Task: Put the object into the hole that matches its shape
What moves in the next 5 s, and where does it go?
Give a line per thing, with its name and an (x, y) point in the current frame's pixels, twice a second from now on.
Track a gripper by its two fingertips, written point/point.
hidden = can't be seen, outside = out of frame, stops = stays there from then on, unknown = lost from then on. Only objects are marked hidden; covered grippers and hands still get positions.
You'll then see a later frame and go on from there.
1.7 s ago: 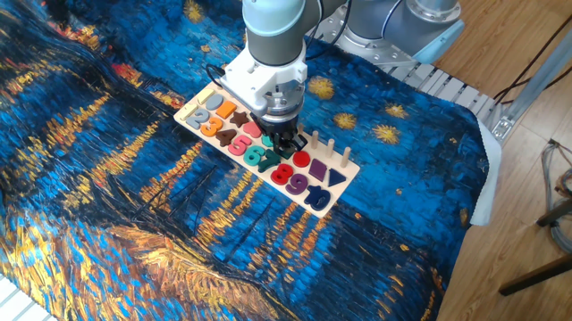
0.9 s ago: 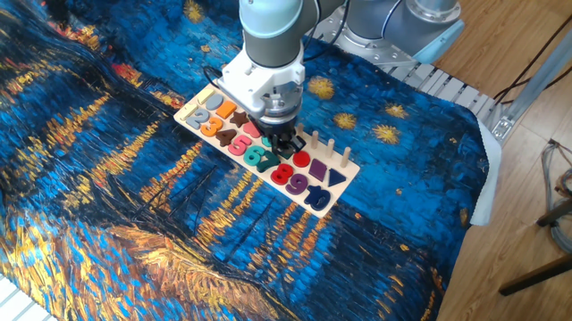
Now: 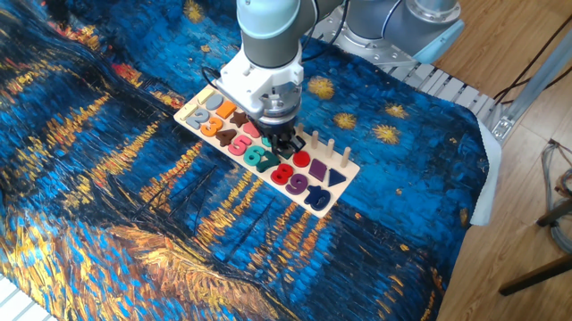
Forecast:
gripper: (279, 151)/(278, 150) (285, 146)/(284, 146) (278, 147)/(277, 147) (273, 160)/(272, 159) (267, 154)/(266, 154) (257, 159)/(257, 159) (251, 166)/(250, 166) (249, 166)/(248, 166) (252, 166)/(251, 165) stops

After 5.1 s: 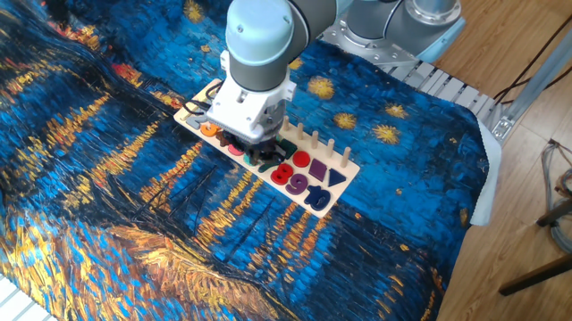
gripper: (256, 161)/(255, 161) (257, 156)/(257, 156) (256, 151)/(255, 150) (237, 172)/(236, 171) (232, 174)/(231, 174) (234, 174)/(233, 174) (239, 173)/(238, 172) (238, 175)/(237, 175) (234, 183)/(233, 183) (234, 184)/(233, 184) (230, 187)/(230, 187)

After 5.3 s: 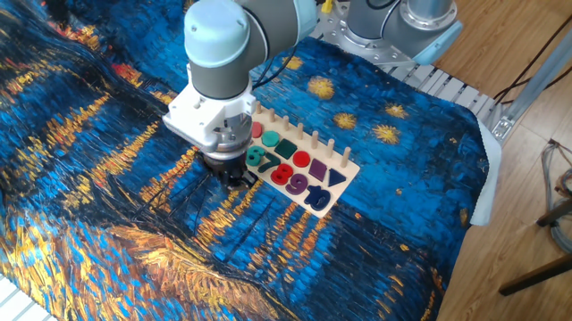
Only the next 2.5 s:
gripper: (229, 191)/(228, 190) (237, 185)/(232, 183) (249, 166)/(247, 165) (241, 173)/(238, 172) (253, 157)/(252, 156) (259, 152)/(258, 152)

